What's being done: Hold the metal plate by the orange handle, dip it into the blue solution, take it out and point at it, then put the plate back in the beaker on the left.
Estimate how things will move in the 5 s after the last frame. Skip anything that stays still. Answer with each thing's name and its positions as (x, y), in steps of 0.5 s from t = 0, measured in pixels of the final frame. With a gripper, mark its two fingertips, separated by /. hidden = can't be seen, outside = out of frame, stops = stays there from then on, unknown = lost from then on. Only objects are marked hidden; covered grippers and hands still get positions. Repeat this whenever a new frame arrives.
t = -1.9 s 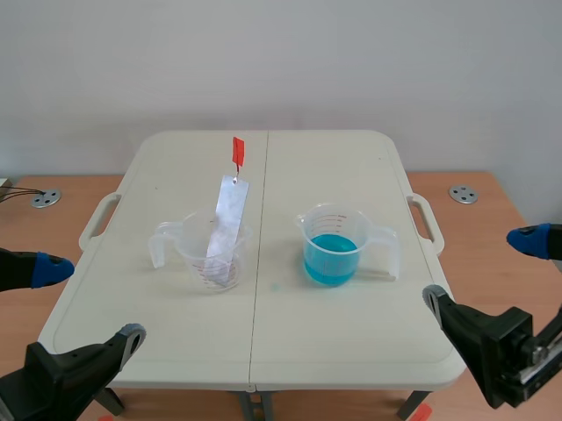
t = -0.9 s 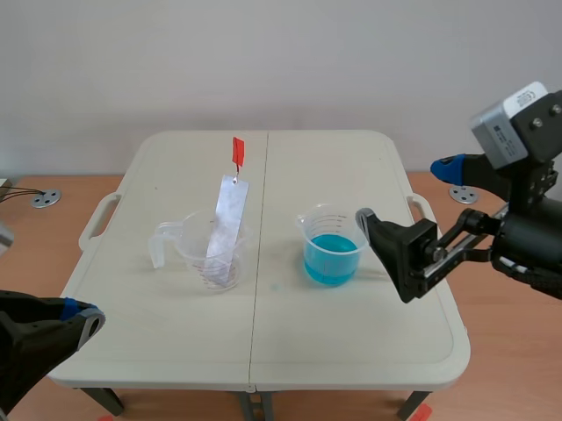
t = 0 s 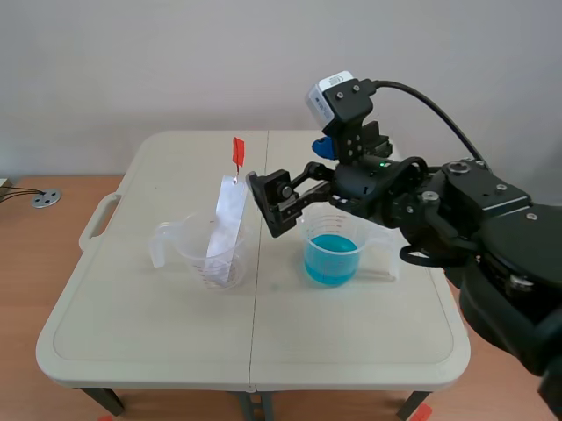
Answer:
metal plate with orange handle: (227, 223) (227, 223) (225, 223) (223, 223) (214, 220) (201, 221) (195, 217) (192, 178) (222, 119) (262, 113) (303, 121)
robot's left gripper: outside outside outside outside outside outside outside outside outside (26, 402)/(26, 402) (53, 242)/(53, 242)
robot's right gripper: (256, 176)/(316, 149) (205, 168)/(267, 144) (191, 171)/(253, 149) (209, 165)/(238, 155) (218, 156)/(219, 156) (182, 163)/(183, 162) (180, 158)/(181, 157) (172, 116)/(173, 115) (204, 24)/(205, 23) (291, 14)/(292, 13) (346, 22)/(347, 21)

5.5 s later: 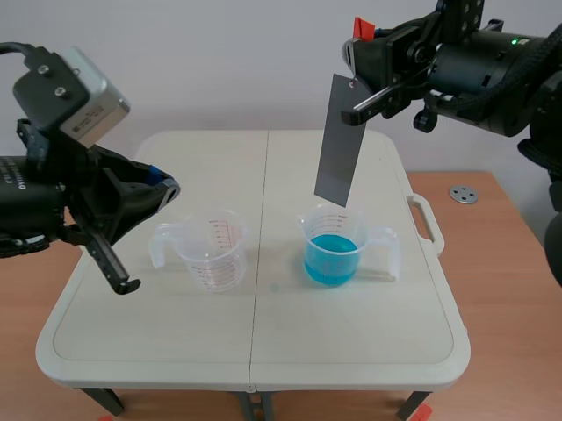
metal plate with orange handle: (343, 130) (345, 129) (342, 125) (342, 125) (342, 125) (340, 123) (341, 132) (342, 142) (343, 152) (341, 168) (342, 190)
robot's left gripper: (170, 189)/(170, 189) (244, 199)/(244, 199) (287, 195)/(287, 195) (297, 184)/(297, 184) (306, 179)/(306, 179) (303, 200)/(303, 200) (295, 209)/(295, 209) (217, 198)/(217, 198) (111, 273)/(111, 273) (39, 384)/(39, 384) (29, 390)/(29, 390)
robot's right gripper: (355, 47)/(356, 46) (355, 47)/(356, 46) (353, 42)/(355, 42) (353, 42)/(354, 41) (353, 41)/(354, 40) (352, 38)/(353, 37) (352, 38)/(353, 37) (352, 40)/(353, 40) (352, 71)/(353, 71) (351, 92)/(352, 91) (349, 124)/(351, 124)

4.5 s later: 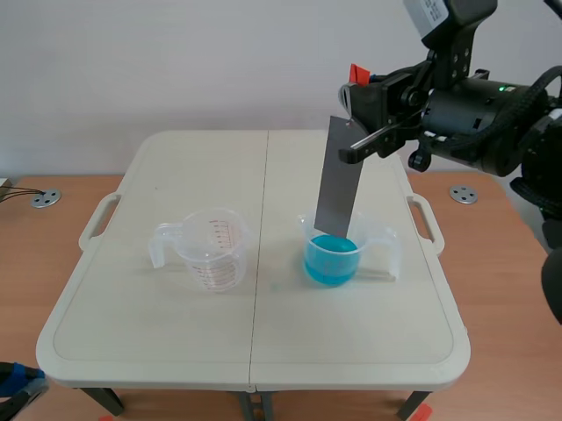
metal plate with orange handle: (341, 168) (342, 190) (337, 221) (338, 218) (338, 218) (338, 218) (338, 218) (338, 218) (338, 218) (339, 213) (345, 183)
robot's left gripper: (39, 384)/(39, 384) (29, 390)/(29, 390) (34, 383)/(34, 383) stops
robot's right gripper: (351, 92)/(352, 91) (349, 124)/(351, 124) (345, 165)/(346, 165) (344, 165)/(345, 164) (344, 165)/(345, 164) (344, 165)/(345, 164) (344, 165)/(345, 165) (344, 165)/(345, 165) (344, 165)/(345, 164) (346, 160)/(347, 159) (351, 117)/(352, 117)

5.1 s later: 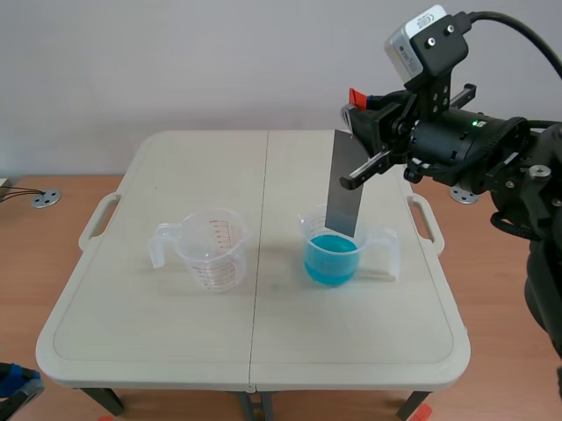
metal plate with orange handle: (347, 175) (350, 146) (342, 120) (336, 106) (334, 104) (334, 104) (335, 104) (335, 105) (335, 106) (320, 109) (282, 83)
robot's left gripper: (35, 385)/(35, 385) (42, 351)/(42, 351) (58, 257)/(58, 257) (130, 186)/(130, 186) (223, 173)/(223, 173) (263, 175)/(263, 175) (271, 182)/(271, 182) (271, 182)/(271, 182) (229, 173)/(229, 173) (139, 198)/(139, 198) (44, 284)/(44, 284)
robot's right gripper: (352, 108)/(353, 107) (356, 76)/(357, 75) (353, 40)/(354, 39) (352, 6)/(353, 5) (350, 9)/(351, 9) (350, 9)/(351, 9) (350, 9)/(351, 9) (350, 9)/(351, 9) (350, 11)/(351, 11) (333, 14)/(334, 14) outside

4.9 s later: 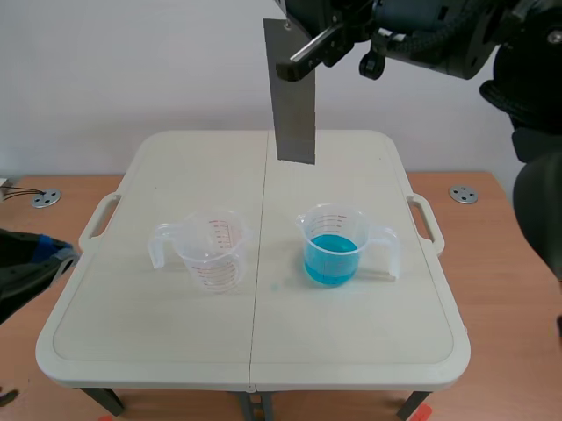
metal plate with orange handle: (292, 82) (238, 84) (206, 134) (202, 145) (198, 153) (190, 171) (198, 202) (205, 211) (213, 219) (217, 223) (219, 222)
robot's left gripper: (66, 258)/(66, 258) outside outside outside outside outside outside outside outside outside outside
robot's right gripper: outside outside (186, 49)/(188, 49) (183, 77)/(184, 76) (178, 75)/(179, 74) (172, 98)/(173, 97) (184, 137)/(185, 137) (193, 169)/(194, 168) (186, 179)/(203, 166) (170, 197)/(224, 155) (204, 145)/(264, 112)

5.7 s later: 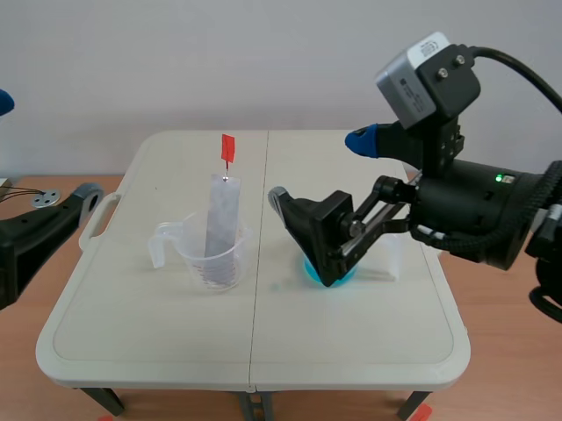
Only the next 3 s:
robot's left gripper: (5, 111)/(88, 185) (121, 120)/(191, 193) (156, 120)/(226, 193) (156, 130)/(224, 202) (148, 153)/(212, 218) (141, 171)/(202, 231) (142, 171)/(202, 231)
robot's right gripper: (282, 191)/(352, 144) (344, 235)/(412, 190) (344, 245)/(412, 199) stops

